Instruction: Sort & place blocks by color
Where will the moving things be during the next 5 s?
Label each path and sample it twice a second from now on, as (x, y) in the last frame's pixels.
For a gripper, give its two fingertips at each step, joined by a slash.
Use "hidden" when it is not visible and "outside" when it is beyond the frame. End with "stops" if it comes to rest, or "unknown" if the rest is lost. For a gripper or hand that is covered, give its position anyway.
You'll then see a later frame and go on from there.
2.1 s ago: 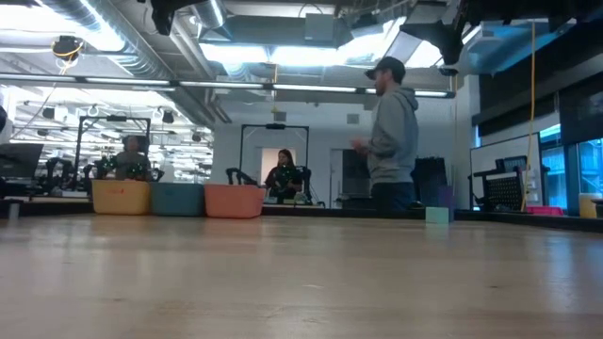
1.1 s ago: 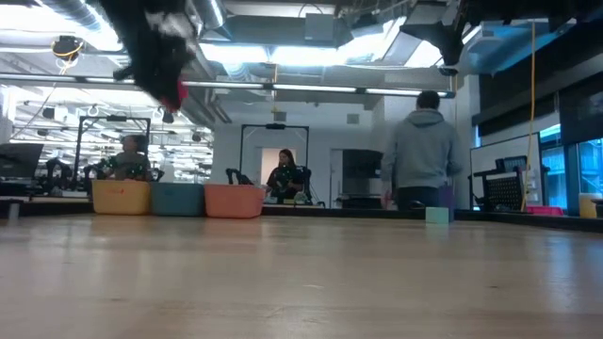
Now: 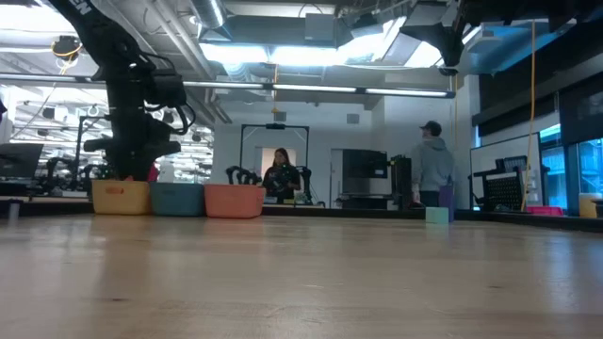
robot's left gripper: (135, 189)/(142, 190) (131, 188)/(142, 190) (131, 186)/(146, 188) (167, 128)/(180, 125) (203, 32)/(209, 17) outside outside outside outside (76, 32)/outside outside

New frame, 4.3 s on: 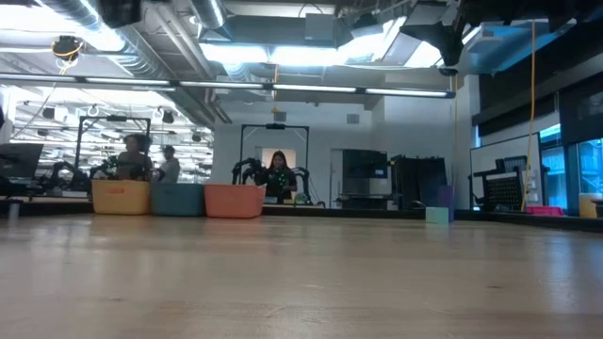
robot's left gripper: (164, 4)/outside outside outside outside outside outside outside outside outside outside outside

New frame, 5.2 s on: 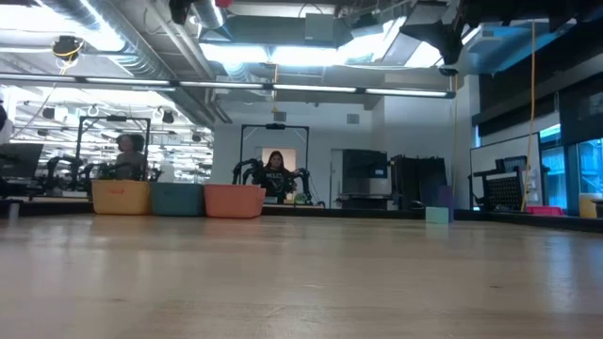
red block: (223, 1) (224, 2) (211, 28) (176, 94) (142, 160) (137, 177) hidden hidden hidden hidden hidden
robot's left gripper: outside outside outside (200, 75)/(208, 72) (149, 163)/(159, 164) (136, 183)/(148, 185) (134, 183)/(152, 184) (185, 112)/(200, 105) outside outside outside

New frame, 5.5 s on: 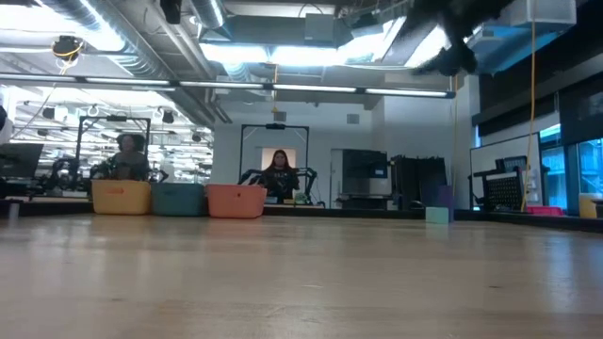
purple block: (445, 202) (445, 202) (445, 202) (447, 196) (423, 124) (379, 32) hidden hidden hidden hidden hidden
robot's right gripper: (393, 49)/(413, 77) (429, 166)/(457, 165) (436, 196)/(460, 193) (444, 196)/(449, 195) (424, 125)/(428, 126) outside/(391, 5) outside outside outside outside outside

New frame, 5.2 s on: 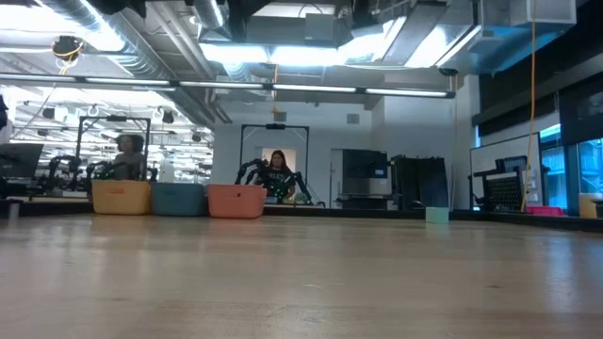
purple block: hidden hidden hidden hidden hidden hidden (209, 96) (191, 161) hidden hidden hidden
robot's left gripper: outside outside outside outside outside outside (194, 93)/(197, 92) (188, 165)/(192, 165) (186, 183)/(190, 183) (182, 181)/(189, 182) (195, 171)/(203, 171)

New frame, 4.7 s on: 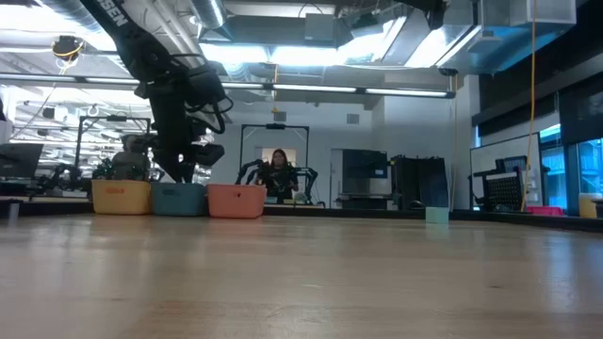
robot's left gripper: (183, 181)/(190, 182) (218, 131)/(225, 129) outside outside outside outside outside outside stops
robot's right gripper: outside outside outside outside outside (478, 35)/(482, 80) outside outside outside outside outside

